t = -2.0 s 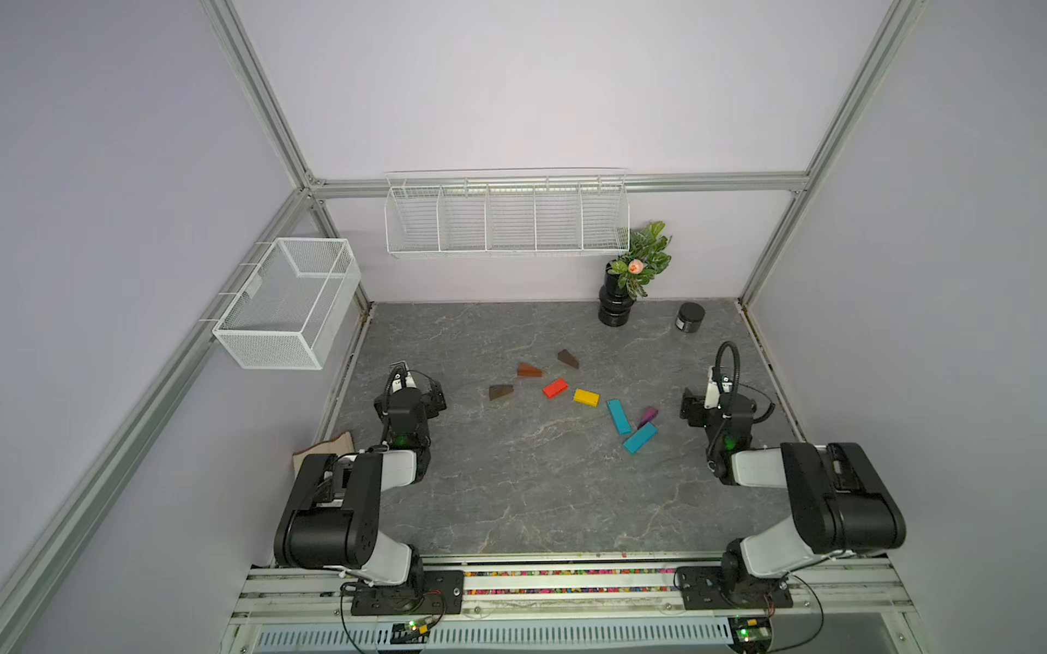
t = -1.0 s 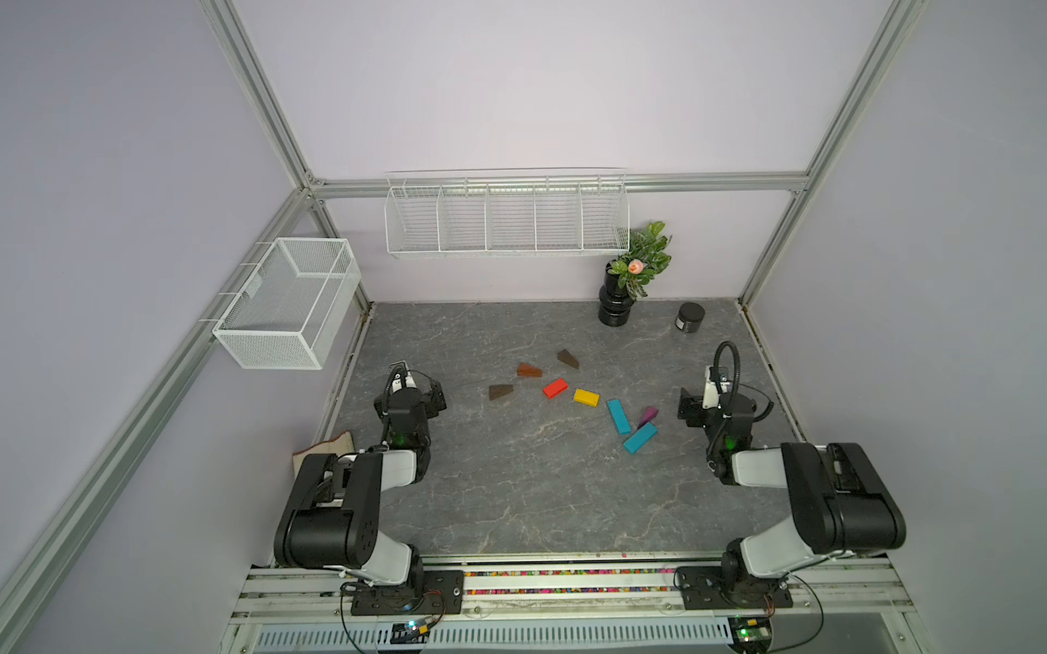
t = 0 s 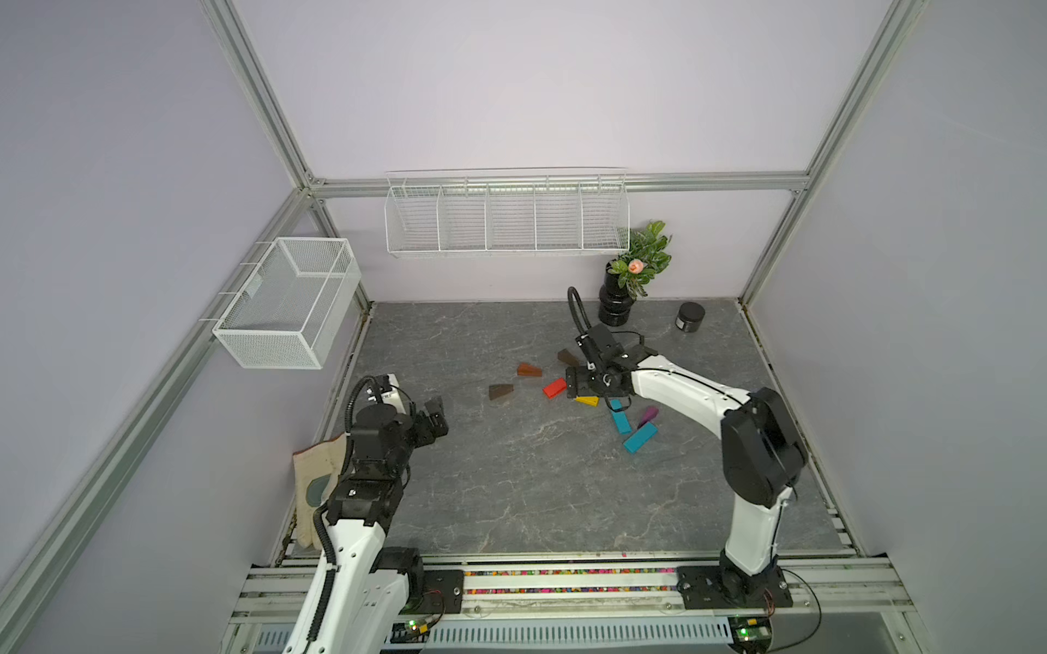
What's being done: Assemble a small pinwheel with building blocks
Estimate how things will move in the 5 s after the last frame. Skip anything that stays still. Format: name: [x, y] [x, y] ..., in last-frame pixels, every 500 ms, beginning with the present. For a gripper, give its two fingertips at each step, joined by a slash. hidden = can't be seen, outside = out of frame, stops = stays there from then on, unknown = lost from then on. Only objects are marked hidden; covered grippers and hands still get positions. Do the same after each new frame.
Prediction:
yellow rectangular block: [586, 397] hidden [586, 397] hidden hidden [573, 423] stops
red rectangular block: [555, 387] [555, 387] [555, 387] [555, 387] [555, 387] [555, 387] [555, 387] [568, 405] hidden hidden hidden
robot's left gripper: [396, 412]/[439, 400] [405, 418]/[446, 408] [410, 416]/[450, 407] [412, 417]/[453, 409] [414, 419]/[454, 411] [414, 423]/[454, 413] [422, 426]/[461, 416] [441, 428]/[479, 421] stops
robot's right gripper: [570, 387]/[605, 386] [565, 397]/[599, 403] [575, 393]/[597, 398] [560, 416]/[582, 414] [555, 430]/[586, 421] [538, 393]/[568, 379] [543, 395]/[563, 384] [559, 413]/[581, 408] [553, 413]/[576, 411] [556, 416]/[581, 412] [554, 419]/[584, 413]

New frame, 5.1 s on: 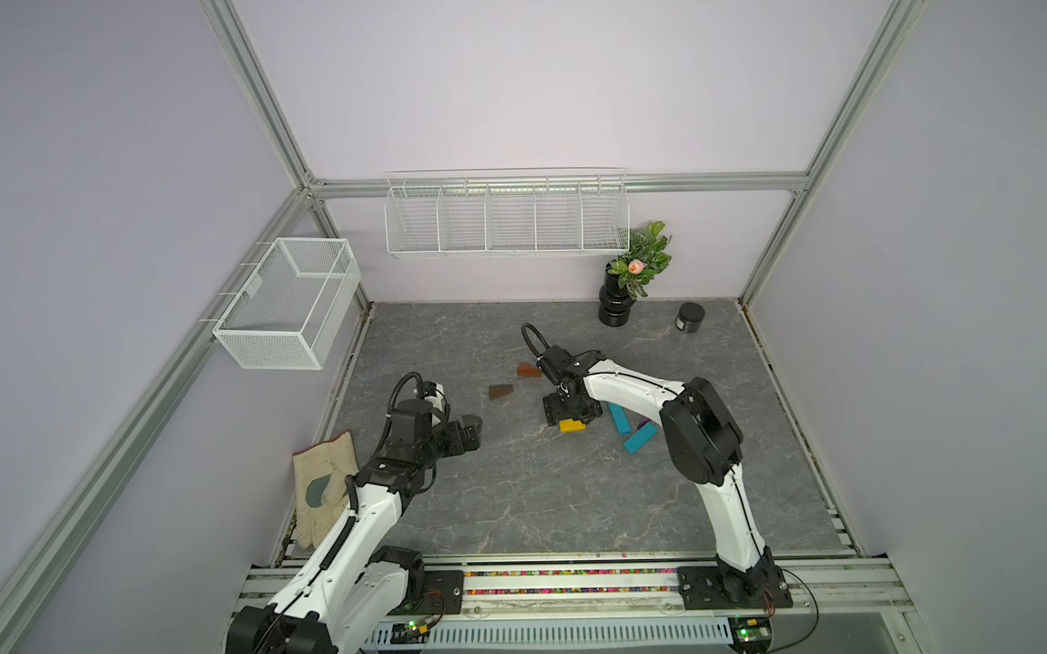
robot's right gripper: [554, 419]/[585, 413] [555, 423]/[584, 417] [558, 425]/[583, 420] [558, 425]/[583, 420] [557, 423]/[582, 418] [556, 423]/[583, 418] [553, 418]/[581, 413] [555, 417]/[579, 413] [553, 416]/[583, 410] [570, 434]/[584, 431] [565, 436]/[577, 434]

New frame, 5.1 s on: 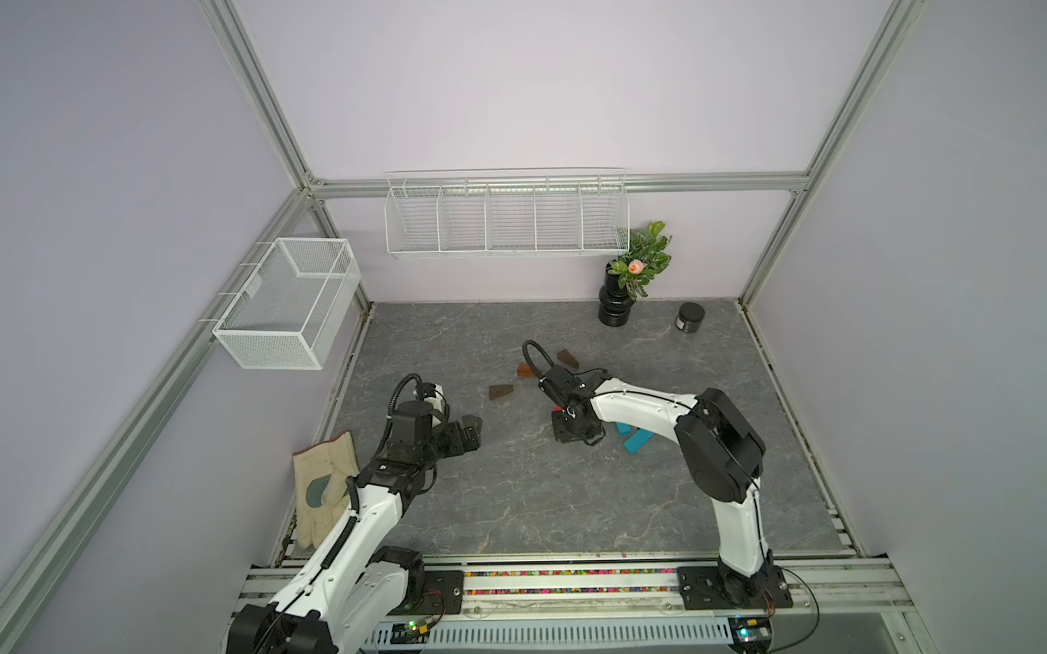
dark brown wedge block: [501, 391] [501, 391] [501, 391] [501, 391] [501, 391] [501, 396] [515, 415] [536, 432] stops
robot's left gripper: [442, 429]/[480, 422] [442, 429]/[480, 422] [442, 430]/[480, 422] [463, 374]/[495, 381] [494, 375]/[512, 388] [504, 391]/[510, 395] [517, 418]/[521, 421] [542, 424]/[545, 428] [549, 430]/[552, 434] stops
robot's right gripper: [565, 435]/[577, 433] [565, 432]/[577, 430] [563, 428]/[579, 426] [605, 404]/[625, 404] [636, 417]/[658, 419] [648, 422]/[671, 425] [648, 427]/[670, 429] [647, 434]/[670, 436] stops

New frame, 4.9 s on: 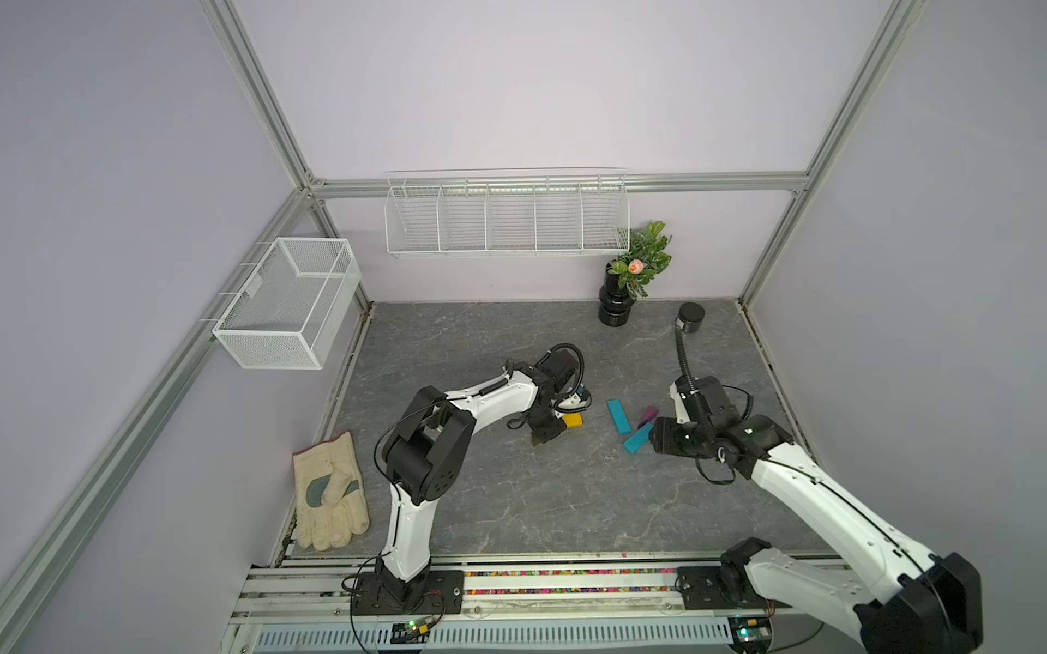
robot's left gripper: [548, 430]/[553, 437] [547, 419]/[555, 430] [486, 391]/[508, 398] [435, 422]/[462, 418] [443, 428]/[470, 422] [448, 432]/[475, 424] [453, 435]/[480, 427] stops
robot's right gripper: [650, 436]/[672, 438] [650, 431]/[674, 434] [596, 383]/[619, 376] [535, 369]/[554, 355] [525, 379]/[536, 370] [534, 381]/[538, 378] [541, 391]/[549, 385] [521, 371]/[536, 362] [531, 376]/[534, 374] [542, 390]/[546, 388] [541, 393]/[545, 391]

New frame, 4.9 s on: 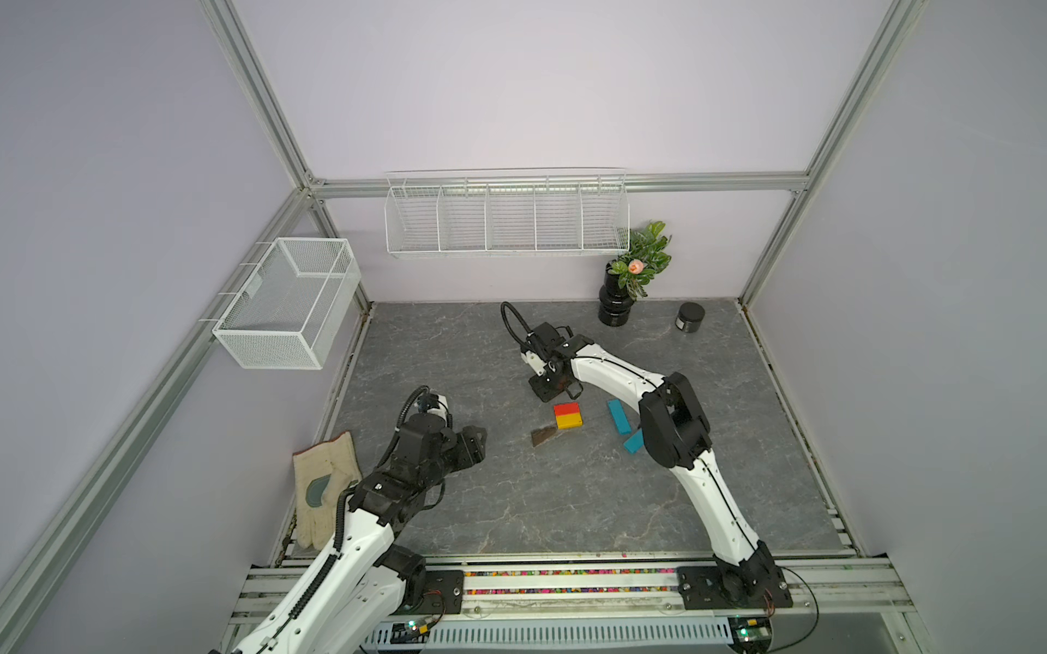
robot's left gripper: [457, 441]/[484, 432] [457, 444]/[485, 434] [457, 446]/[485, 436] [457, 446]/[486, 435] [457, 445]/[486, 435] [457, 445]/[486, 435] [463, 420]/[494, 412] [522, 359]/[553, 357] [559, 349]/[586, 344] [564, 363]/[588, 357] [579, 357]/[592, 355]
robot's right gripper: [542, 393]/[545, 391] [540, 396]/[544, 394] [541, 397]/[544, 394] [542, 398]/[546, 396] [541, 401]/[547, 396] [537, 401]/[550, 392] [538, 378]/[557, 366] [602, 378]/[627, 372] [657, 405]/[685, 406] [670, 418]/[700, 422] [675, 423]/[706, 427]

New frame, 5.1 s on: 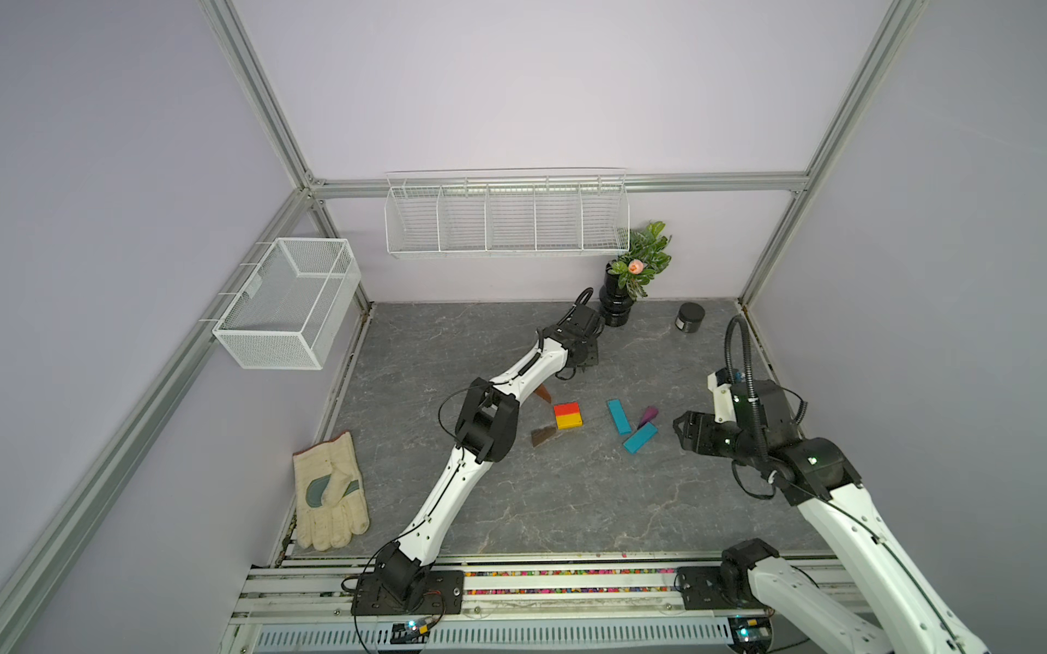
long teal block: [618, 415] [618, 415] [618, 415] [618, 415] [618, 415] [618, 415] [618, 415] [618, 415] hidden hidden [648, 481]
robot's left gripper: [583, 358]/[592, 357] [582, 367]/[589, 368] [581, 384]/[588, 386] [579, 383]/[587, 385] [577, 382]/[591, 386] [580, 358]/[601, 362] [529, 370]/[554, 368] [490, 407]/[516, 401] [483, 409]/[510, 402] [504, 404]/[532, 399] [596, 380]/[623, 387]
robot's right gripper: [675, 424]/[705, 428] [676, 430]/[707, 435] [675, 432]/[705, 438] [676, 433]/[706, 439] [676, 433]/[706, 439] [668, 431]/[698, 435] [627, 415]/[653, 413] [605, 415]/[627, 412] [610, 430]/[621, 428] [637, 481]/[652, 481] [669, 449]/[703, 460]

